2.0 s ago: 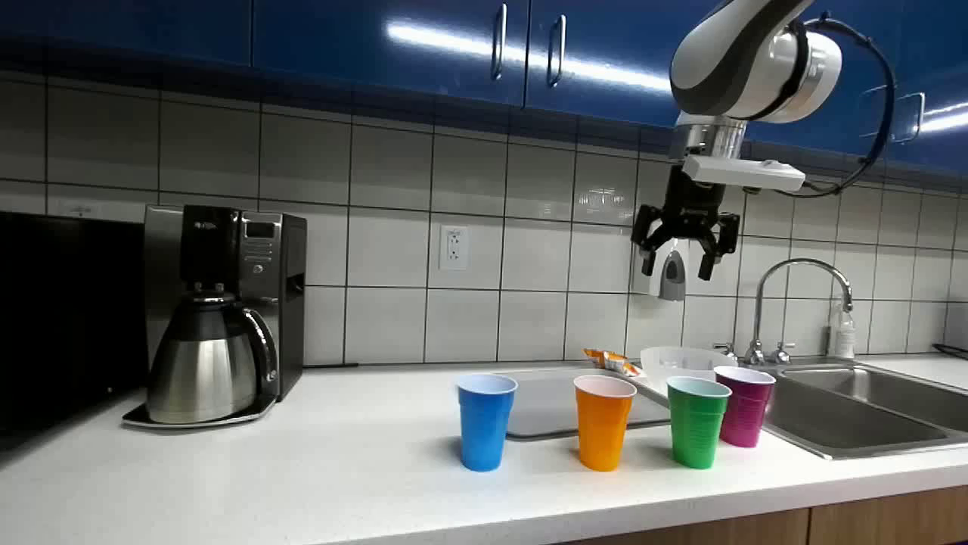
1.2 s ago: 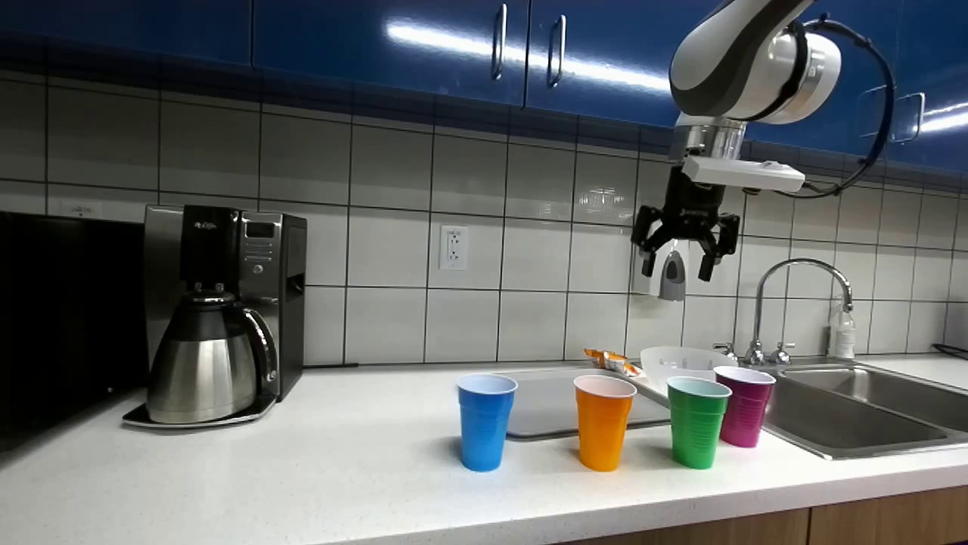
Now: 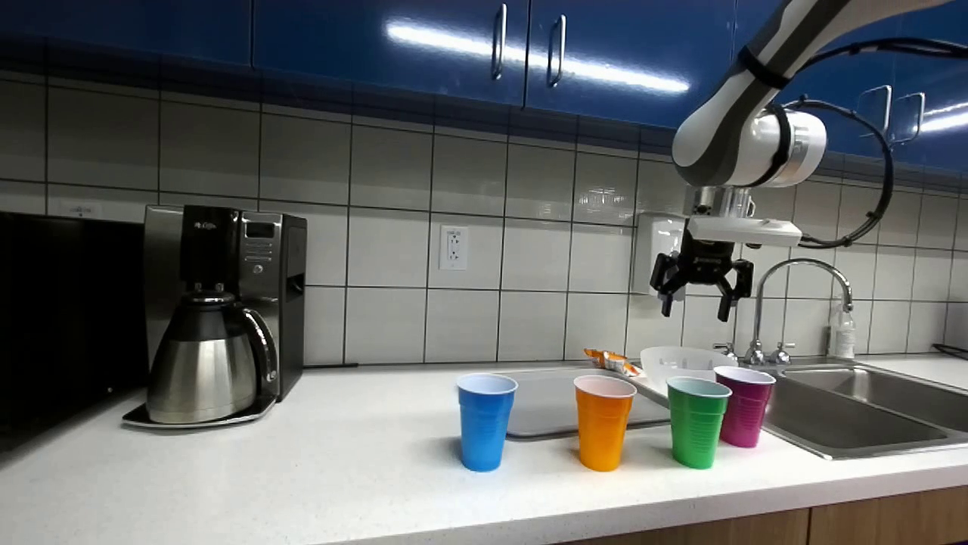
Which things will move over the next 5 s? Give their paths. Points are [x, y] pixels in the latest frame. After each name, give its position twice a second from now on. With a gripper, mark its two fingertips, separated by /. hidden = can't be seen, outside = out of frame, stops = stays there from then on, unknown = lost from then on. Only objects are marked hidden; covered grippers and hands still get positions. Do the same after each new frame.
purple plastic cup: [743, 406] [743, 406] [743, 406] [743, 406] [743, 406] [743, 406] [743, 407] [743, 406] [737, 399] [716, 378] [698, 368]
gripper: [719, 319]/[668, 316] [722, 335]/[671, 332] [729, 353]/[676, 351] [739, 363]/[687, 362] [746, 375]/[693, 375] [744, 378]/[691, 378] [741, 388]/[703, 388] [721, 391]/[715, 391] [718, 384]/[716, 384] [697, 361]/[696, 361] [676, 352]/[675, 352]

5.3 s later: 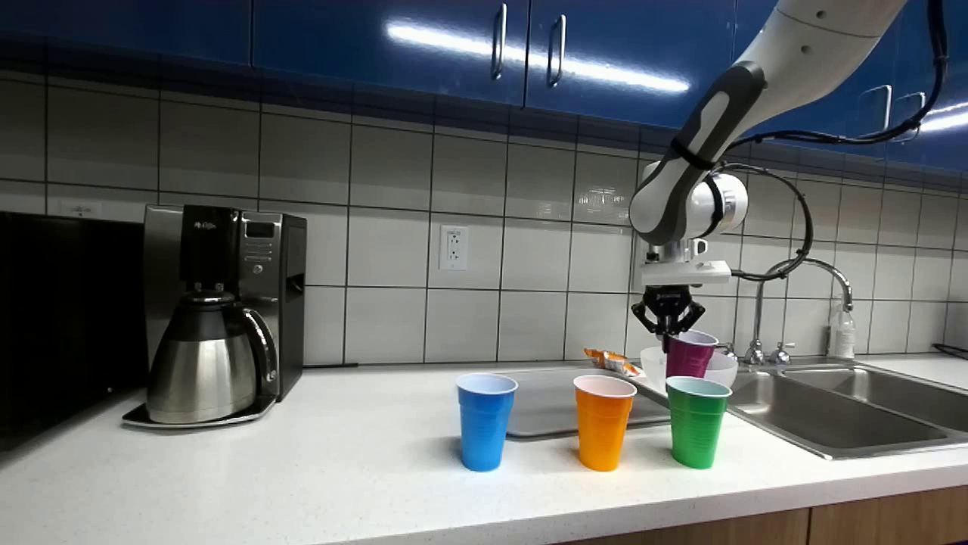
purple plastic cup: [688, 365] [680, 369] [673, 373] [667, 377] [660, 381] stops
gripper: [668, 351]/[667, 351] [660, 356]/[659, 356] [654, 358]/[653, 358] [647, 362]/[645, 363] [645, 367]/[640, 368] [660, 363]/[630, 366] [665, 344]/[621, 347] [672, 333]/[626, 336] [685, 329]/[635, 332] [704, 343]/[649, 346] [715, 356]/[657, 357]

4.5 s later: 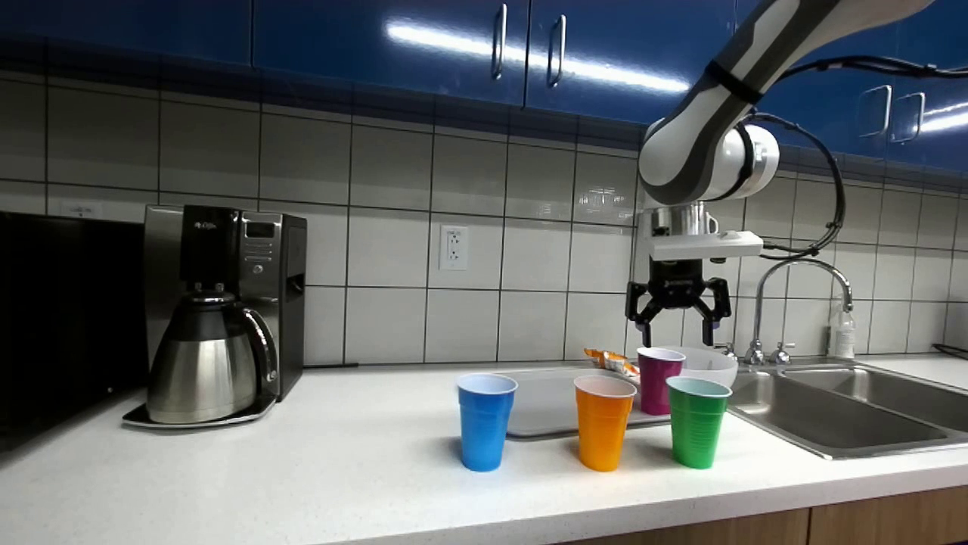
green plastic cup: [696, 421] [696, 421] [696, 421] [696, 421] [696, 421] [697, 420] [684, 401] [664, 373] [644, 345] [623, 344] [614, 351]
gripper: [705, 344]/[650, 347] [715, 357]/[657, 357] [709, 376]/[651, 375] [701, 395]/[644, 393] [683, 404]/[656, 403] [672, 404]/[671, 403] [675, 389]/[674, 389] [652, 350]/[651, 350] [625, 325]/[624, 325] [604, 329]/[602, 329] [596, 337]/[595, 337]

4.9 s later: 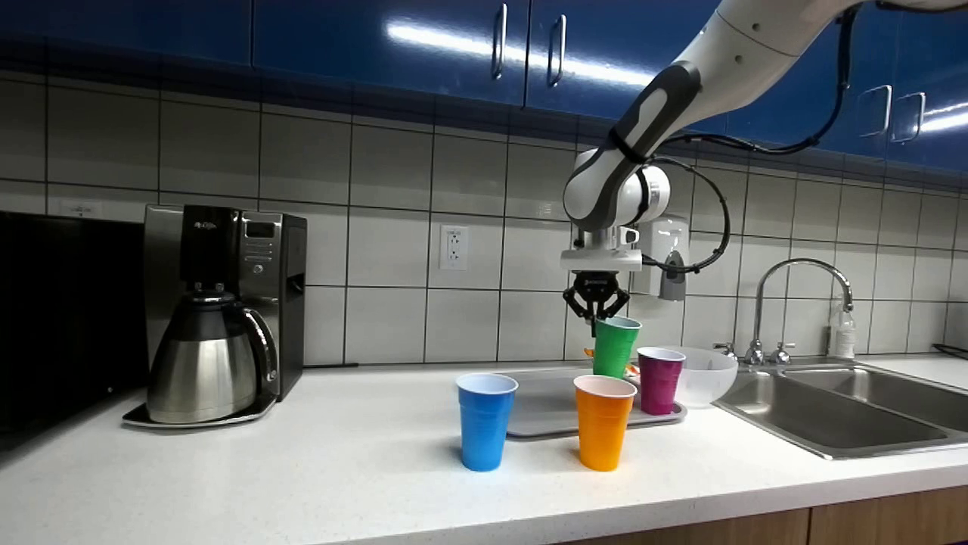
green plastic cup: [614, 350] [612, 356] [610, 360] [608, 364] stops
gripper: [596, 336]/[595, 336] [595, 342]/[594, 342] [594, 347]/[593, 347] [591, 352]/[590, 352] [588, 354]/[587, 354] [590, 356]/[587, 357] [602, 351]/[577, 353] [605, 328]/[565, 332] [620, 321]/[578, 327] [627, 321]/[581, 324] [635, 321]/[588, 324]

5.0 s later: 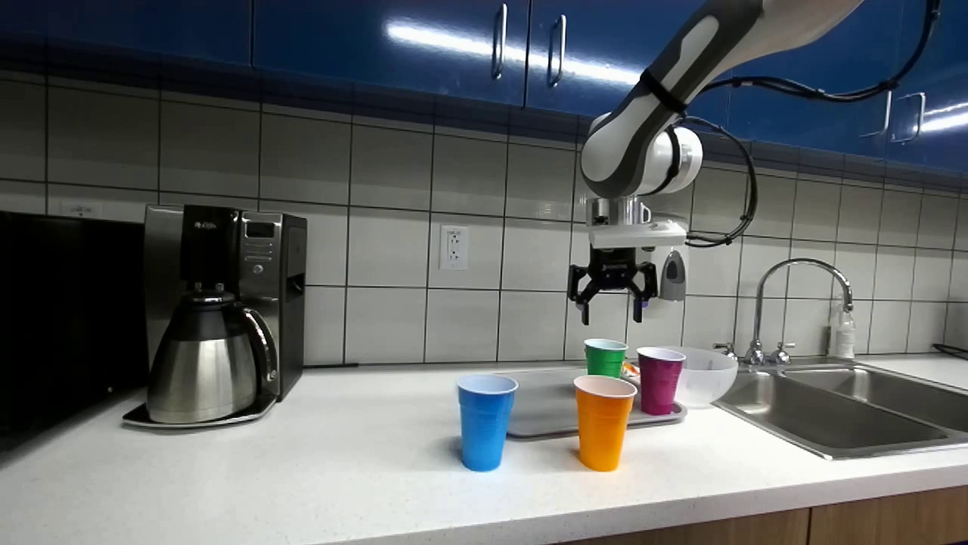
orange plastic cup: [603, 421] [603, 421] [603, 421] [603, 421] [603, 421] [603, 421] [603, 421] [597, 421] [583, 410] [578, 380] [579, 356]
gripper: [635, 321]/[588, 324] [651, 326]/[606, 329] [665, 336]/[623, 341] [665, 351]/[624, 356] [652, 368]/[612, 374] [644, 389]/[602, 396] [640, 405]/[607, 412] [625, 414]/[617, 415] [601, 407]/[600, 407] [599, 376]/[597, 376] [599, 350]/[598, 350]

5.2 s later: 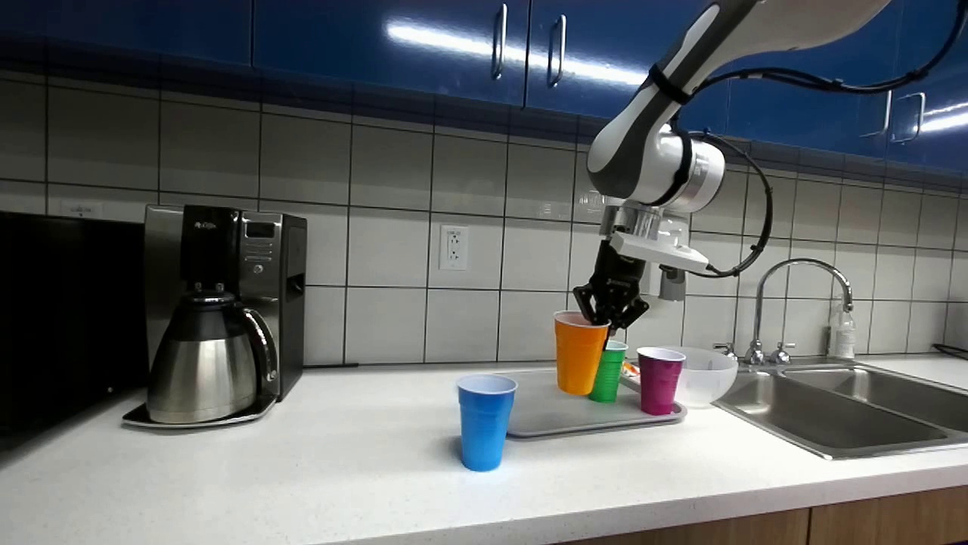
orange plastic cup: [579, 351] [572, 367] [573, 374] [586, 376] [590, 377] [586, 380] stops
gripper: [599, 349]/[598, 349] [592, 365]/[591, 365] [592, 373]/[591, 373] [605, 374]/[604, 374] [608, 375]/[607, 375] [602, 376]/[601, 375] [600, 380]/[599, 380] [603, 382]/[594, 381] [616, 376]/[583, 372] [626, 353]/[583, 350] [624, 332]/[582, 328]

